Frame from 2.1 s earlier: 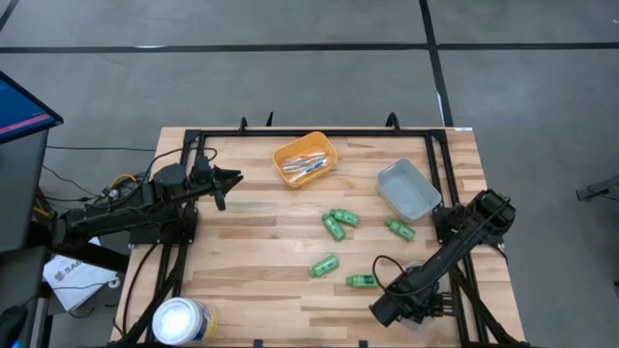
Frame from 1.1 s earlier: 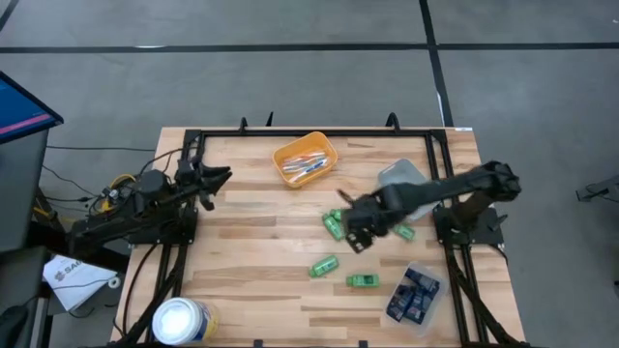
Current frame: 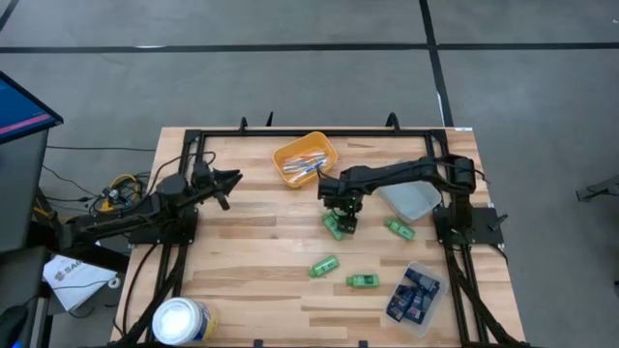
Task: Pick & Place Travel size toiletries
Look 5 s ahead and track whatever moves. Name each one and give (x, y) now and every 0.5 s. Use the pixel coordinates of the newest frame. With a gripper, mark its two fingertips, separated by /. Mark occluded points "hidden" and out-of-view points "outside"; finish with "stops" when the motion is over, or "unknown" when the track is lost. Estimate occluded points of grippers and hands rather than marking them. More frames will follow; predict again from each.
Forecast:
small green bottle: (344, 217) (342, 214) (339, 212) (339, 204) (343, 188) (392, 180) (406, 191) (404, 197) stops
robot's left gripper: (240, 171)/(242, 175) (240, 172)/(243, 175) (239, 170)/(241, 173) (232, 164)/(234, 168) (238, 178)/(238, 182) (240, 187)/(240, 192) stops
robot's right gripper: (346, 222)/(349, 208) (346, 218)/(348, 210) (342, 215)/(344, 208) (337, 208)/(339, 201) (346, 194)/(348, 187) (394, 191)/(400, 186) (403, 202)/(409, 198) (401, 202)/(408, 197) (393, 196)/(404, 188) (350, 200)/(361, 190) (328, 229)/(337, 216)

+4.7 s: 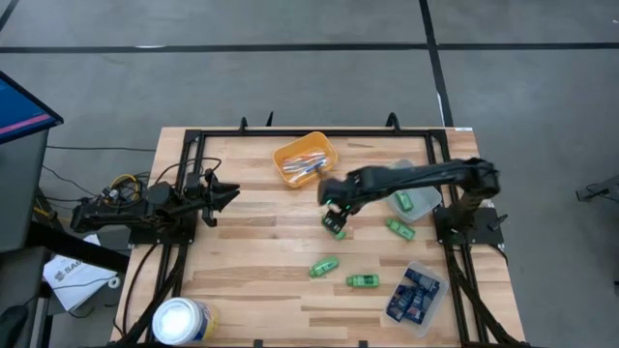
small green bottle: (333, 227) (333, 227) (335, 225) (358, 207) (381, 189) (403, 187) (409, 189) stops
robot's right gripper: (334, 216)/(344, 204) (327, 231)/(336, 218) (326, 233)/(334, 221) (329, 231)/(333, 224) (358, 195)/(364, 189) (401, 188)/(409, 184) (403, 188)/(413, 182) (393, 185)/(404, 179) (398, 225)/(408, 217) (410, 242)/(420, 234) (406, 242)/(415, 232)

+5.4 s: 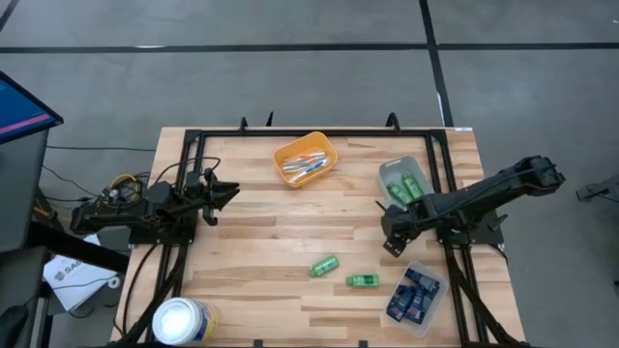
robot's right gripper: (392, 243)/(401, 233) (385, 245)/(398, 239) (381, 242)/(395, 237) (380, 240)/(393, 236) (379, 233)/(393, 230) (380, 229)/(390, 228) (362, 237)/(371, 235) (374, 195)/(383, 191) (397, 175)/(406, 169) (402, 182)/(411, 176) (393, 183)/(405, 176)

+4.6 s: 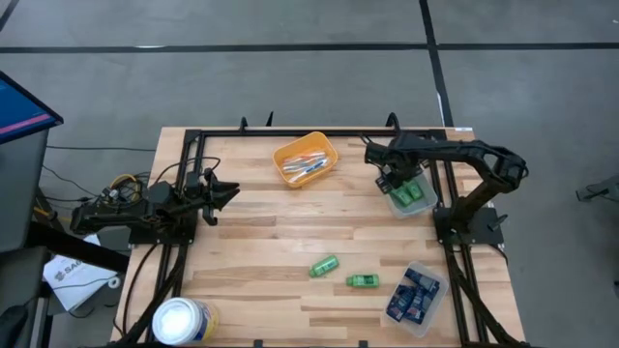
small green bottle: (363, 281) (363, 281) (363, 281) (363, 281) hidden hidden hidden hidden (404, 189) (405, 193) (407, 196)
robot's right gripper: (400, 182)/(409, 176) (388, 180)/(401, 172) (347, 194)/(359, 183) (339, 272)/(347, 256) (357, 294)/(360, 277) (366, 295)/(368, 282) (362, 286)/(364, 279) (368, 216)/(373, 210) (399, 182)/(405, 177) (395, 183)/(408, 177) (337, 189)/(348, 175)

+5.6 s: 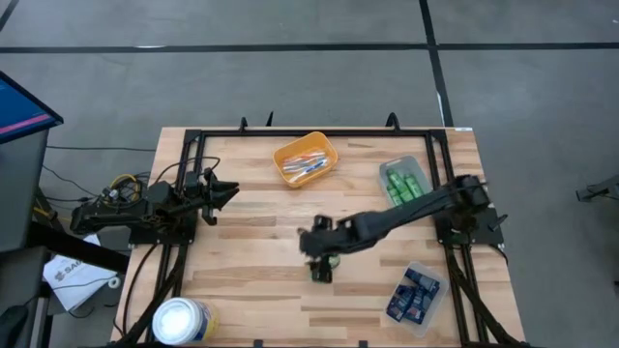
small green bottle: (324, 266) hidden hidden hidden hidden (395, 184) (402, 181) stops
robot's right gripper: (307, 263)/(308, 244) (318, 277)/(314, 259) (328, 280)/(323, 264) (327, 272)/(325, 265) (329, 243)/(329, 235) (377, 194)/(382, 188) (400, 176)/(410, 172) (395, 174)/(411, 168) (382, 171)/(398, 164) (351, 177)/(364, 168) (342, 179)/(355, 169)

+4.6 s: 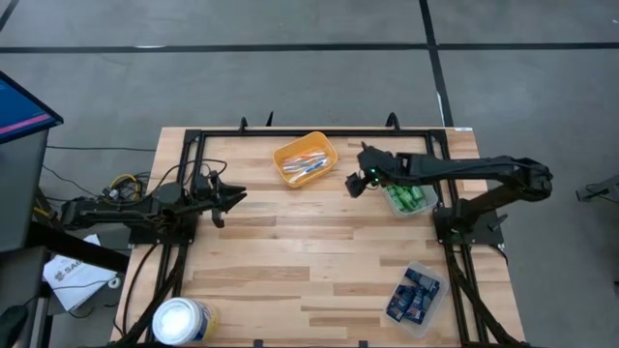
robot's left gripper: (246, 189)/(247, 194) (246, 189)/(247, 194) (246, 189)/(247, 193) (246, 189)/(247, 194) (246, 189)/(247, 194) (246, 189)/(247, 193) (245, 188)/(246, 192) (245, 188)/(246, 192) (243, 186)/(243, 190) (236, 181)/(236, 186) (236, 181)/(236, 186)
robot's right gripper: (348, 177)/(360, 168) (342, 179)/(354, 169) (339, 180)/(350, 169) (340, 172)/(350, 160) (354, 160)/(363, 145) (377, 154)/(383, 137) (393, 167)/(396, 151) (402, 174)/(402, 160) (396, 182)/(395, 171) (392, 185)/(392, 176) (390, 185)/(391, 180)

